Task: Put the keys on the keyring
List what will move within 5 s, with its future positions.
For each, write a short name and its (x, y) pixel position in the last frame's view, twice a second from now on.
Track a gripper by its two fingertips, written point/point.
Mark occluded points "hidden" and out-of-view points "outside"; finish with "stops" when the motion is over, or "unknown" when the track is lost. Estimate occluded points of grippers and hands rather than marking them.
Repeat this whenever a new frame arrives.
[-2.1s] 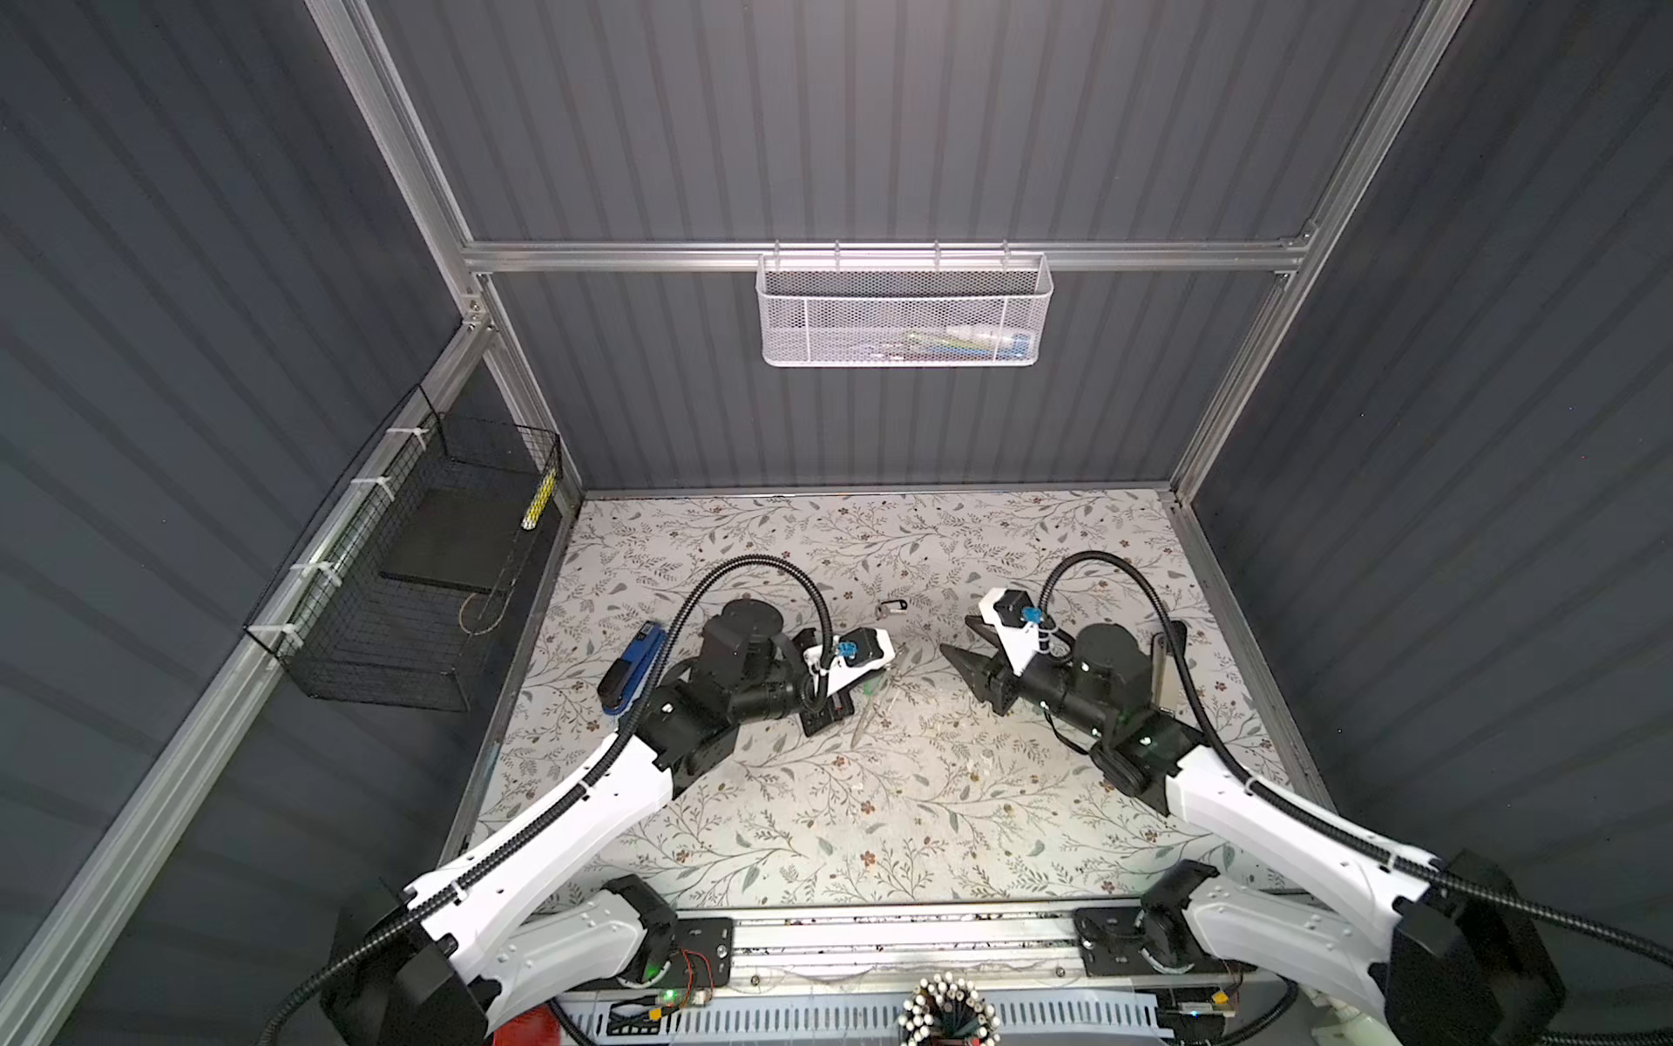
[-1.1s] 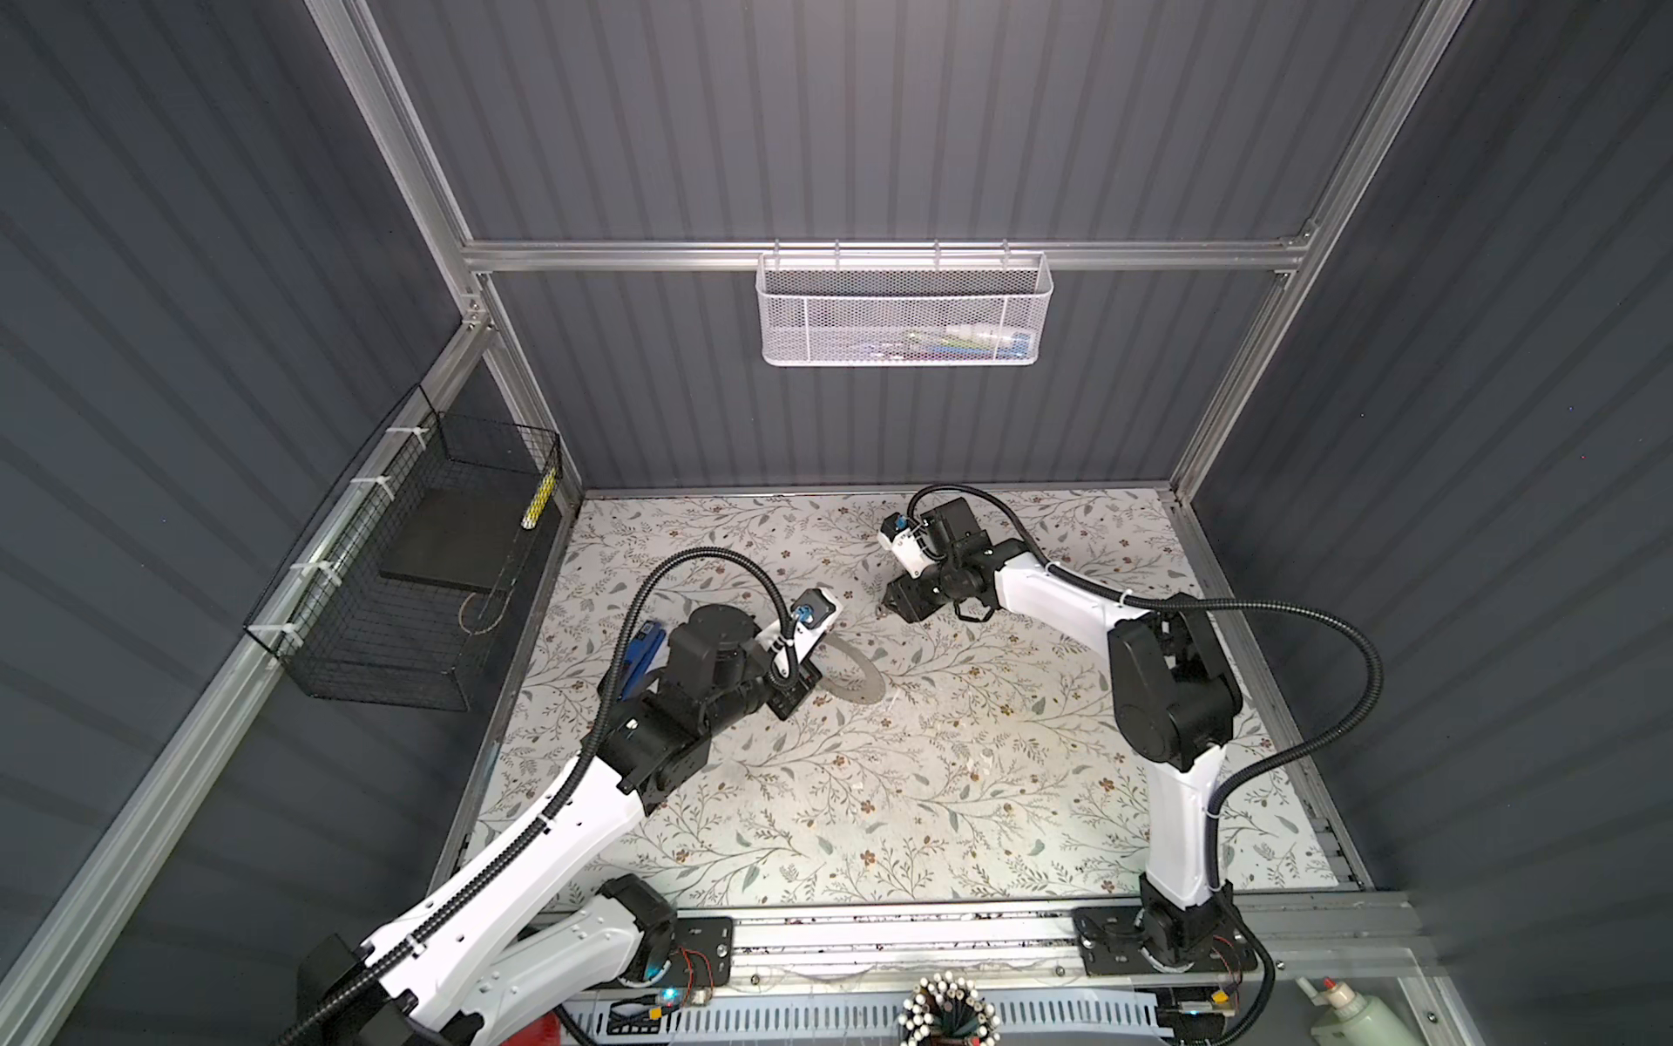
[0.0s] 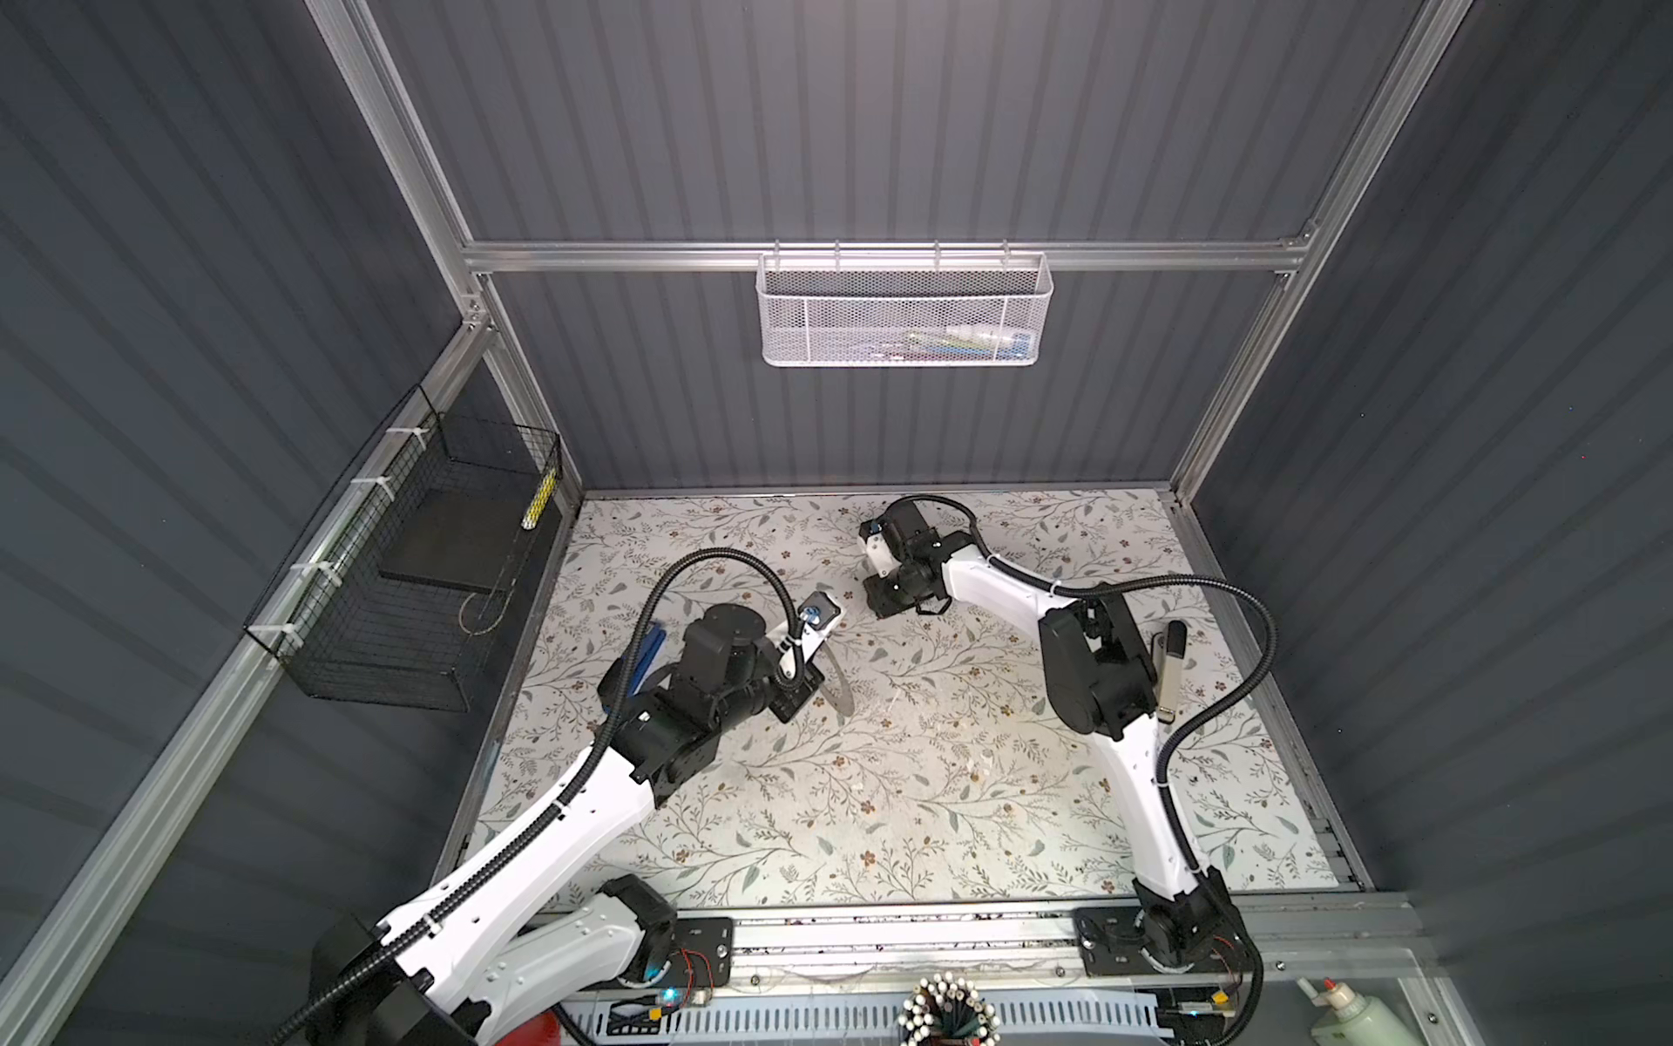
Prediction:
large flat metal keyring: (831, 680) (818, 683) (821, 683) (822, 683) (823, 683) (823, 683) (832, 683) (861, 690) (882, 707) (889, 714) (894, 722)
key with black tag: hidden hidden hidden hidden hidden hidden hidden (901, 630) (898, 678) (910, 685) (912, 680)
robot's left gripper: (819, 642)/(819, 643) (819, 643)/(819, 643) (819, 643)/(819, 643) (819, 643)/(819, 643) (819, 643)/(819, 643) (819, 643)/(819, 643) (821, 640)/(821, 641) (846, 635)/(846, 635) (873, 661)/(873, 662) stops
robot's right gripper: (867, 605)/(880, 600) (872, 603)/(880, 600) (871, 601)/(878, 598) (874, 603)/(877, 602) (871, 605)/(878, 601) (875, 606)/(877, 605) (888, 621)/(889, 621) (895, 640)/(896, 639) (891, 681)/(891, 681) (909, 685)/(909, 685) (911, 680)/(911, 680)

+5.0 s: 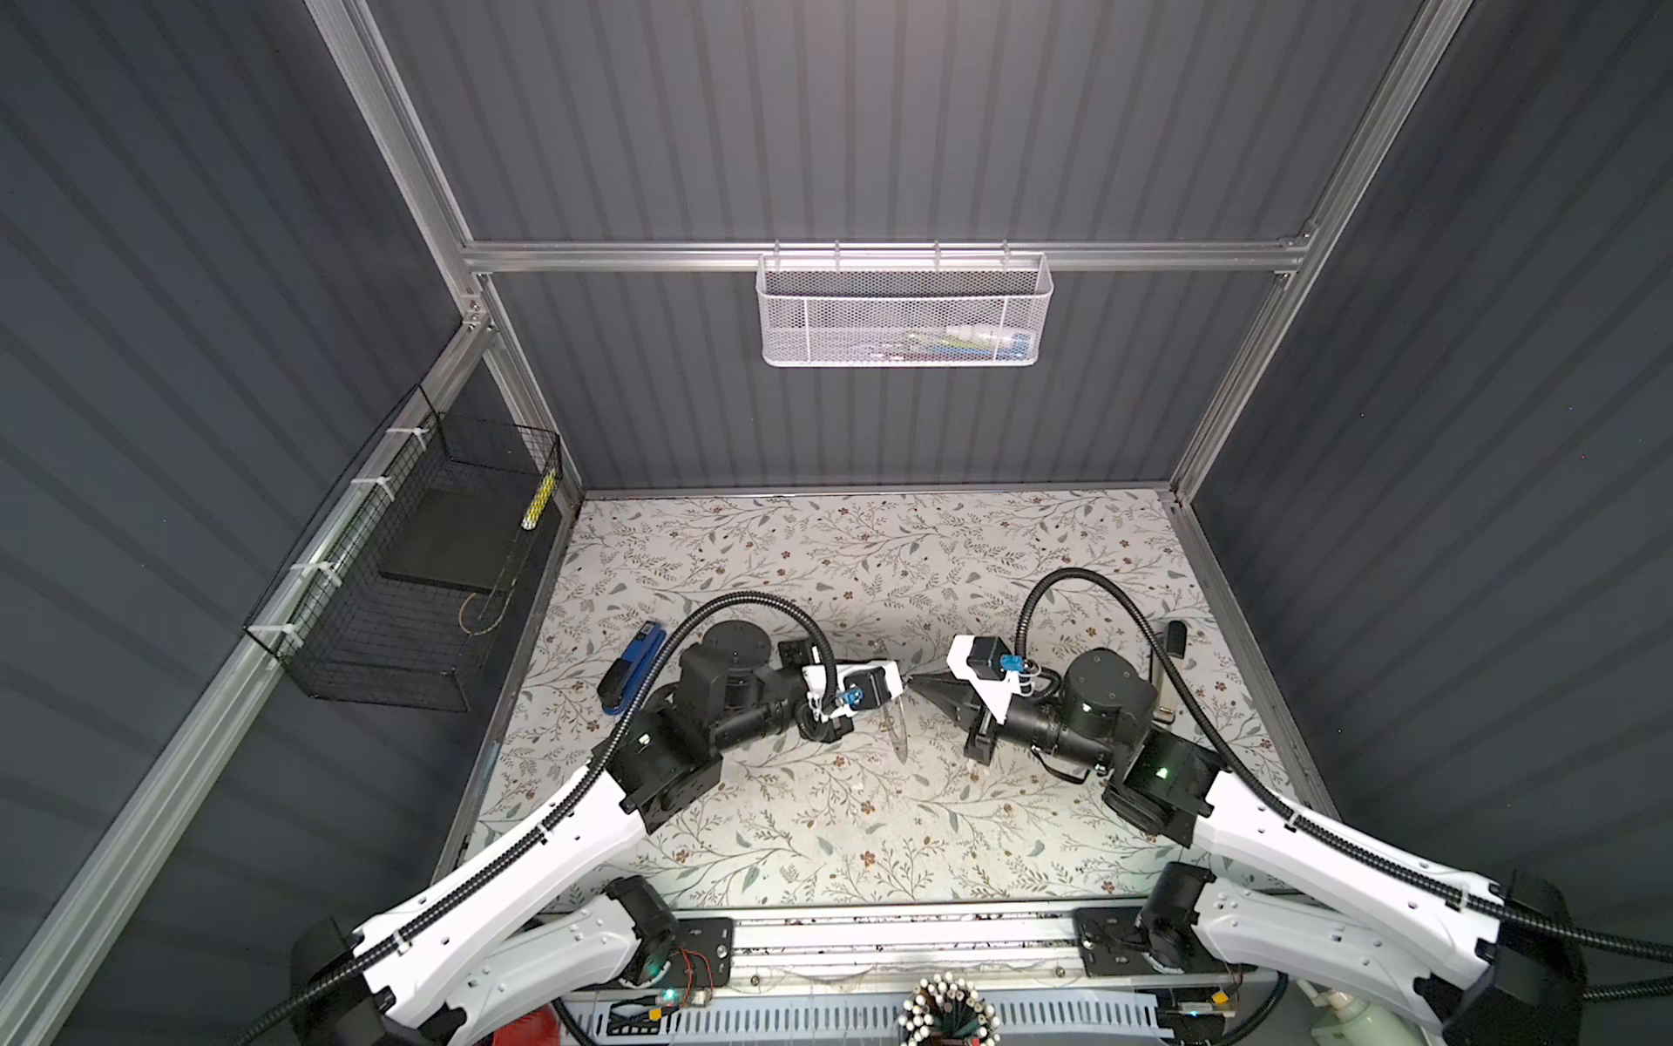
large flat metal keyring: (894, 722) (894, 719) (891, 720) (898, 718) (913, 710) (926, 704) (932, 705) (935, 697) (931, 680) stops
key with black tag: (912, 680) (915, 675) (915, 674) (916, 672) (920, 672) (929, 673) (951, 674) (950, 665) (953, 649) stops
robot's left gripper: (884, 662)/(884, 663) (890, 672)/(890, 672) (890, 670)/(890, 671) (890, 669)/(890, 670) (895, 674)/(895, 675) (912, 667)/(912, 667) (933, 653)/(933, 654) (939, 644)/(939, 645) (937, 636)/(937, 637) (933, 621)/(933, 622) (931, 617)/(932, 617)
robot's right gripper: (911, 680)/(911, 680) (911, 675)/(911, 675) (908, 672)/(909, 671) (913, 664)/(913, 664) (915, 667)/(915, 667) (930, 685)/(941, 663) (972, 689)/(989, 652) (956, 673)/(970, 645) (961, 671)/(981, 643) (940, 664)/(959, 639) (948, 639)/(958, 628)

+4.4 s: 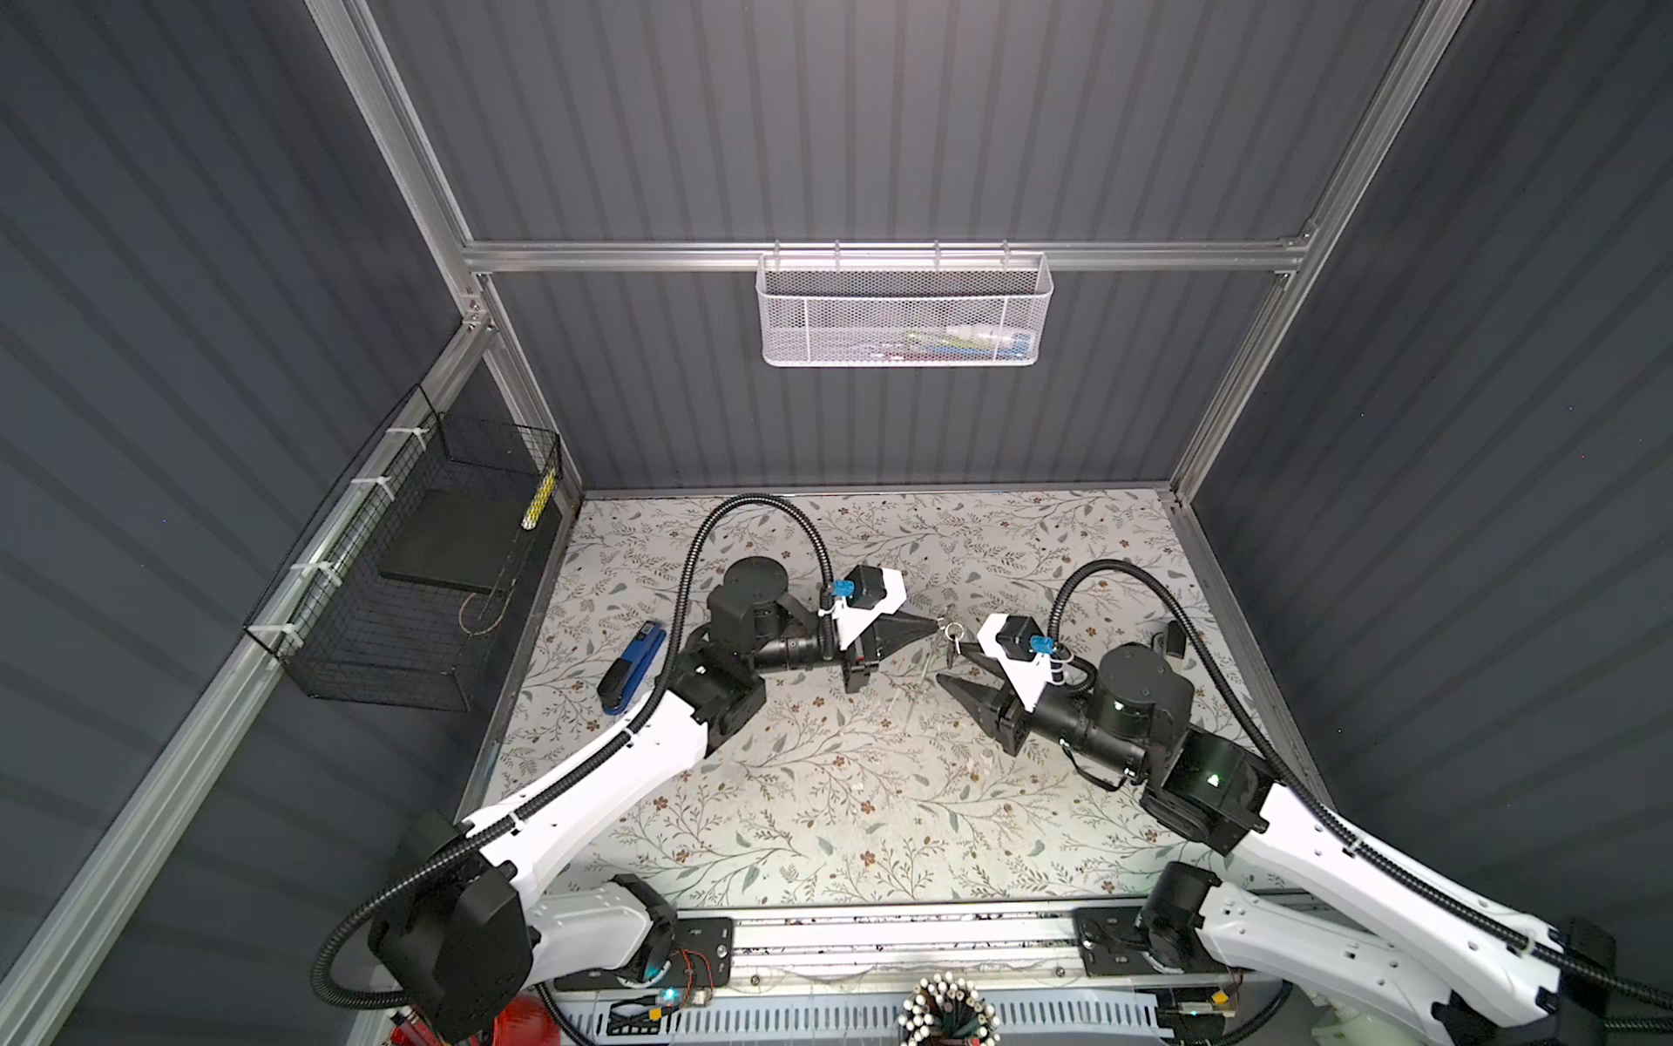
key with black tag: (951, 643) (951, 640) (951, 636) (950, 639) (945, 648) (948, 655) (953, 662) (956, 664) (961, 672) stops
robot's left gripper: (934, 624)/(934, 625) (931, 618)/(931, 618) (934, 622)/(934, 622) (936, 625)/(937, 626) (938, 626)/(938, 627) (940, 629)/(940, 630) (942, 634)/(942, 634) (942, 639)/(942, 639) (940, 616)/(943, 639) (947, 635)/(948, 658) (944, 639)/(944, 661)
robot's right gripper: (940, 674)/(959, 646) (948, 639)/(962, 626) (948, 637)/(951, 634) (951, 642)/(952, 641) (927, 650)/(928, 648) (960, 681)/(978, 648) (956, 651)/(964, 630) (952, 640)/(956, 628) (953, 646)/(953, 646) stops

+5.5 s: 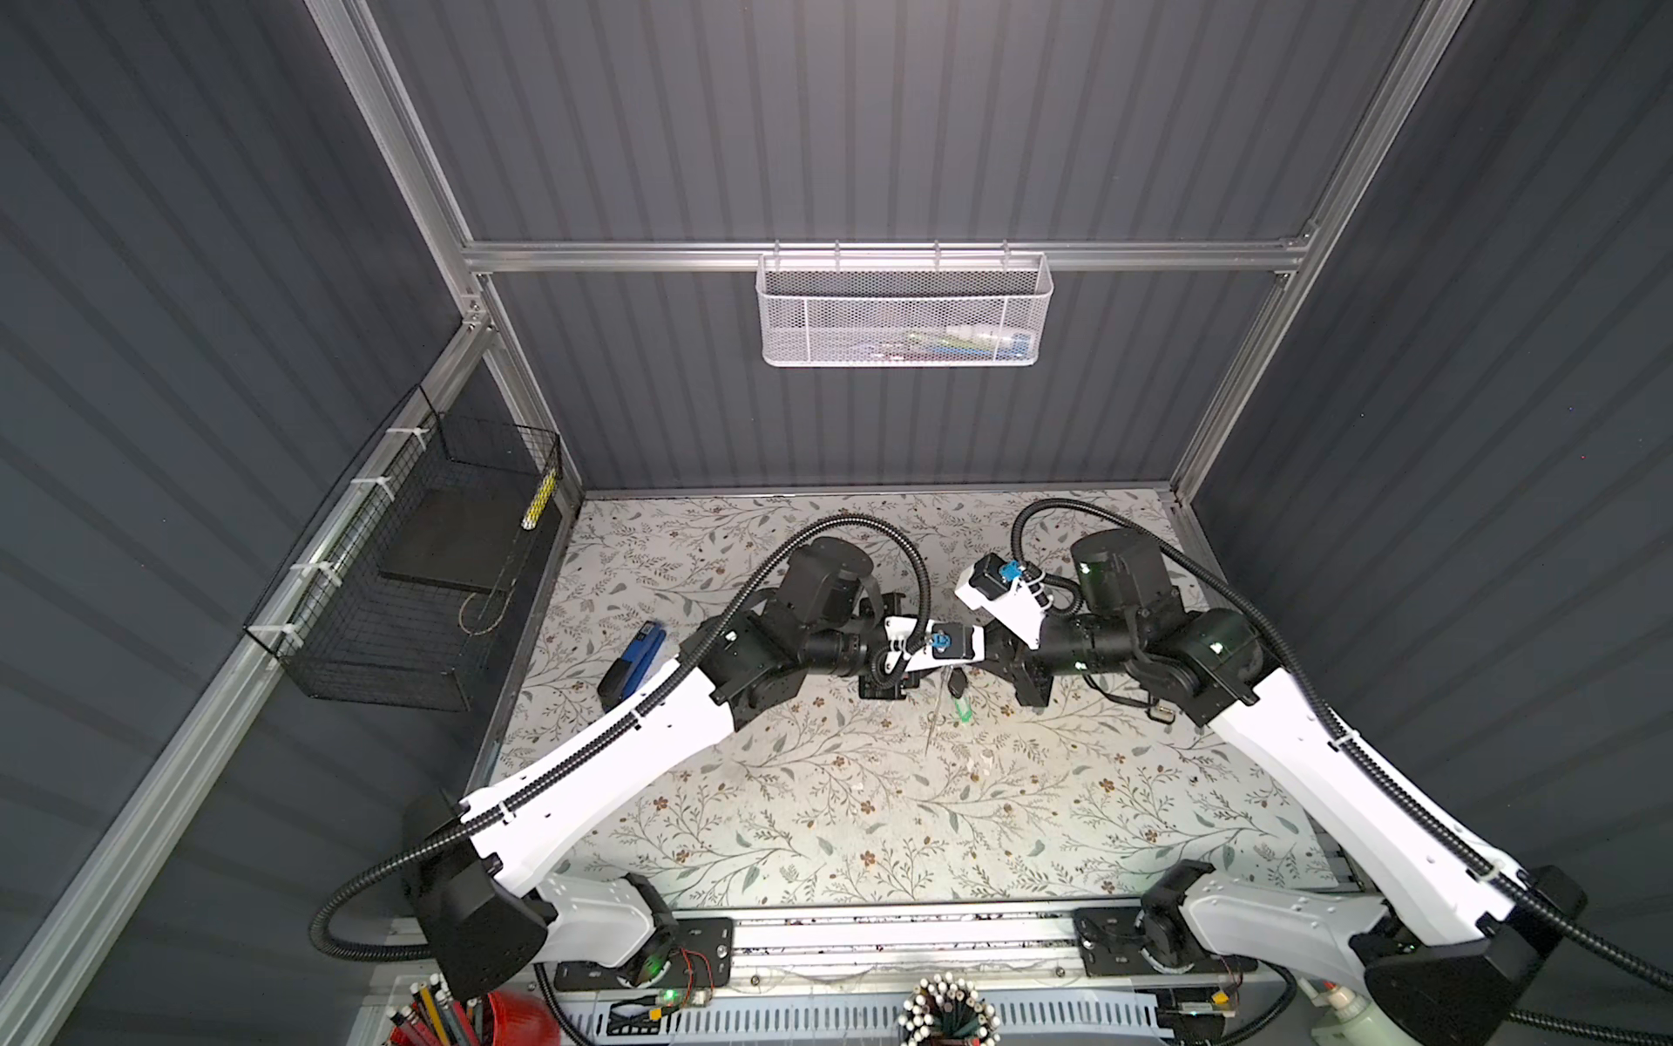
key with green tag: (965, 711) (928, 706) hidden hidden (920, 696) hidden hidden (863, 693) (955, 664) (949, 709) (933, 703)
robot's right gripper: (954, 654)/(954, 653) (956, 656)/(957, 656) (962, 659)/(962, 659) (982, 675)/(995, 642) (969, 682)/(985, 652) (953, 668)/(964, 646) (961, 656)/(962, 655) (940, 654)/(941, 653) (957, 679)/(970, 646) (972, 673)/(981, 650) (974, 663)/(978, 653)

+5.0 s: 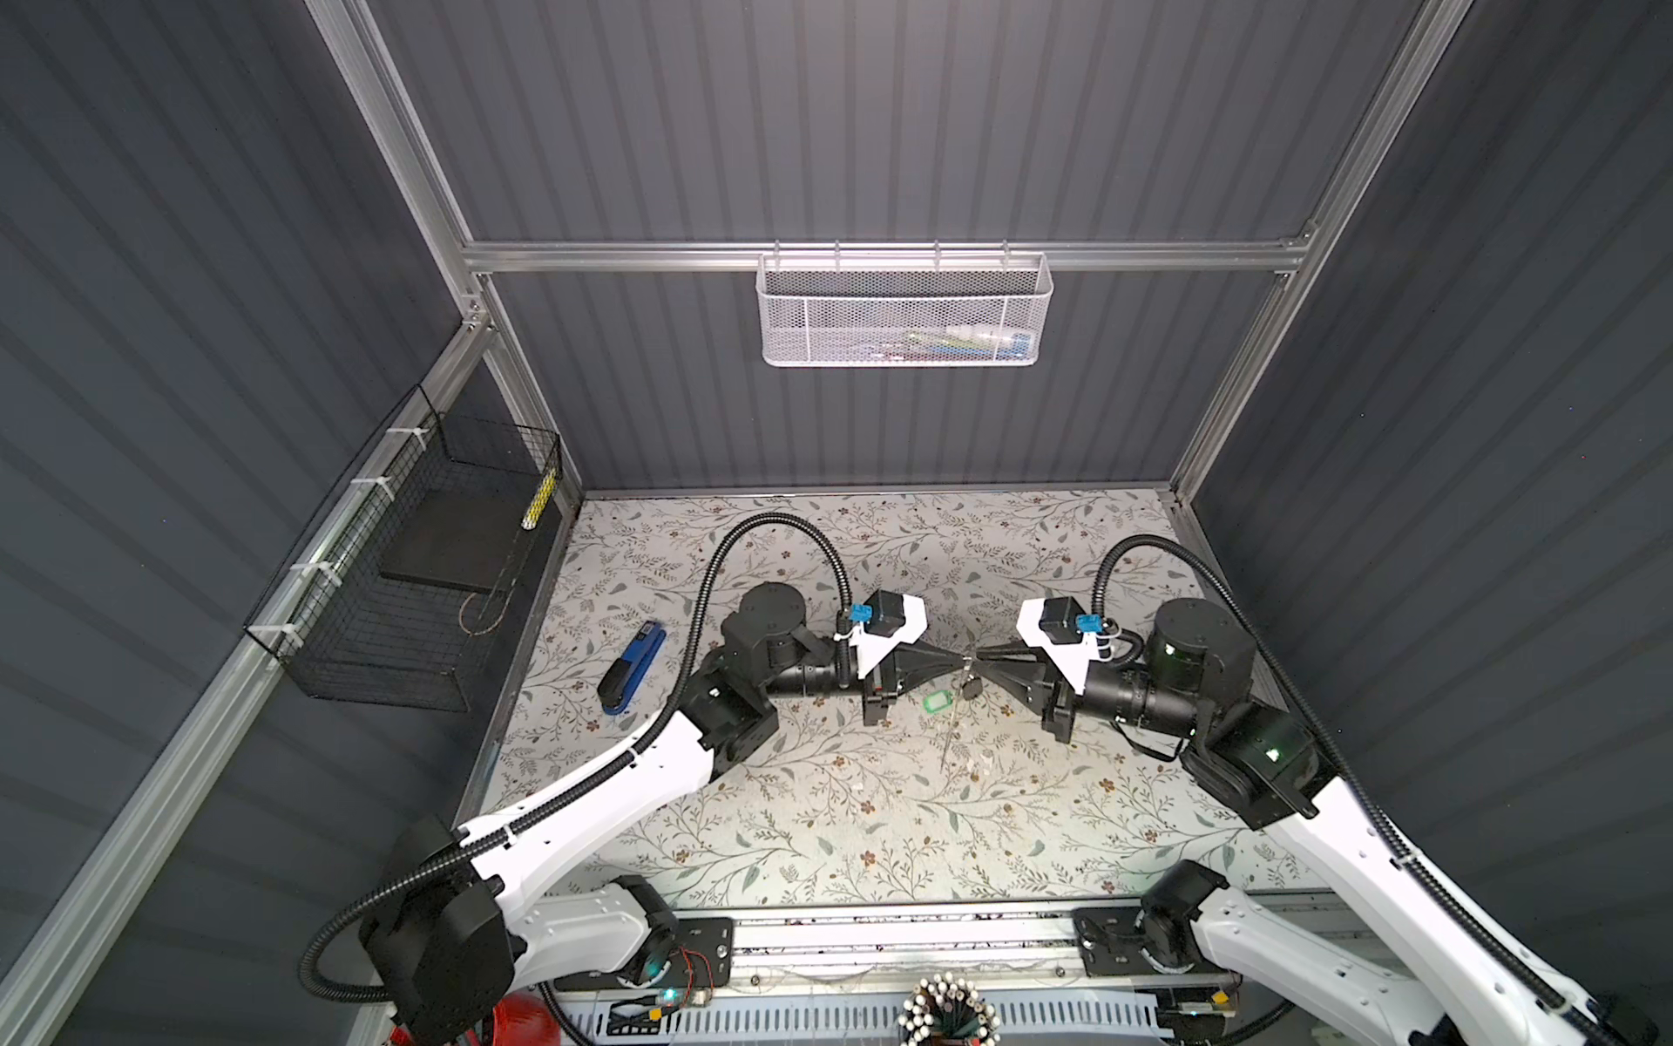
large flat metal keyring: (954, 714) (948, 716) (948, 710) (951, 704) (950, 703) (950, 703) (953, 696) (959, 683) (948, 685) (940, 680) (928, 684)
key with black tag: (970, 685) (967, 688) (969, 690) (970, 690) (970, 690) (973, 690) (970, 686) (978, 656) (973, 648) (967, 643) hidden
key with green tag: (933, 703) hidden hidden hidden hidden (958, 697) hidden hidden hidden (976, 685) (908, 661)
robot's left gripper: (964, 662)/(964, 663) (963, 654)/(964, 662) (952, 631)/(953, 653) (957, 655)/(956, 677) (960, 656)/(960, 670) (964, 661)/(964, 662) (961, 660)/(961, 661) (964, 636)/(965, 636) (967, 635)/(967, 636) stops
robot's right gripper: (975, 663)/(978, 653) (970, 663)/(971, 663) (968, 667)/(968, 667) (969, 667)/(969, 666) (969, 668)/(969, 668) (969, 670)/(970, 670) (995, 667)/(1015, 632) (981, 684)/(1000, 649) (970, 666)/(979, 645) (962, 656)/(963, 654) (946, 649)/(947, 647)

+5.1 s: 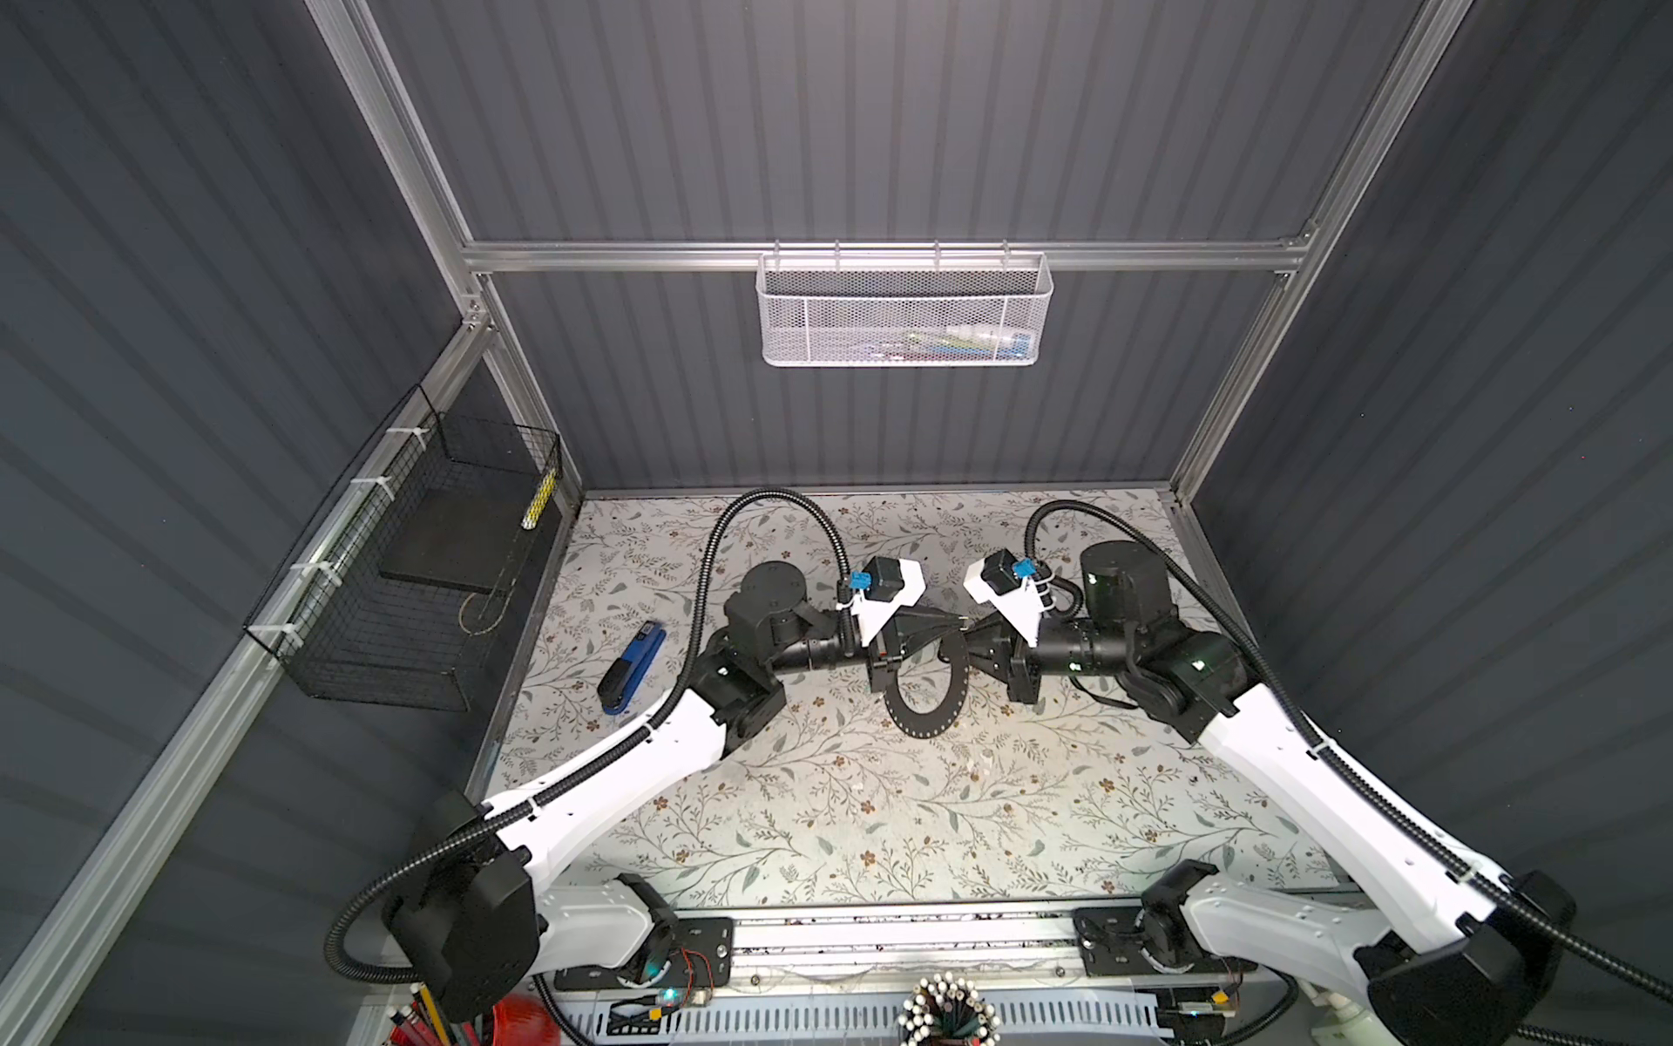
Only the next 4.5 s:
large flat metal keyring: (925, 685) (951, 675) (936, 688) (901, 649) (867, 664) (871, 710) (894, 719) stops
key with black tag: hidden hidden (965, 635) hidden hidden (939, 701) (965, 714) stops
key with green tag: (894, 656) (889, 696) (884, 696) hidden (850, 690) (845, 742) stops
robot's left gripper: (962, 622)/(962, 622) (954, 629)/(954, 630) (943, 632)/(943, 633) (824, 568)/(856, 602) (775, 581)/(821, 609) (788, 596)/(830, 623) (784, 594)/(829, 623) (718, 619)/(771, 637) (669, 644)/(723, 644) (663, 646)/(723, 648)
robot's right gripper: (942, 648)/(943, 647) (955, 644)/(956, 642) (965, 638)/(966, 636) (923, 631)/(924, 630) (884, 668)/(884, 666) (937, 708)/(937, 707) (979, 731)/(987, 716) (1029, 680)/(1074, 656) (1074, 626)/(1134, 622) (1073, 623)/(1132, 621)

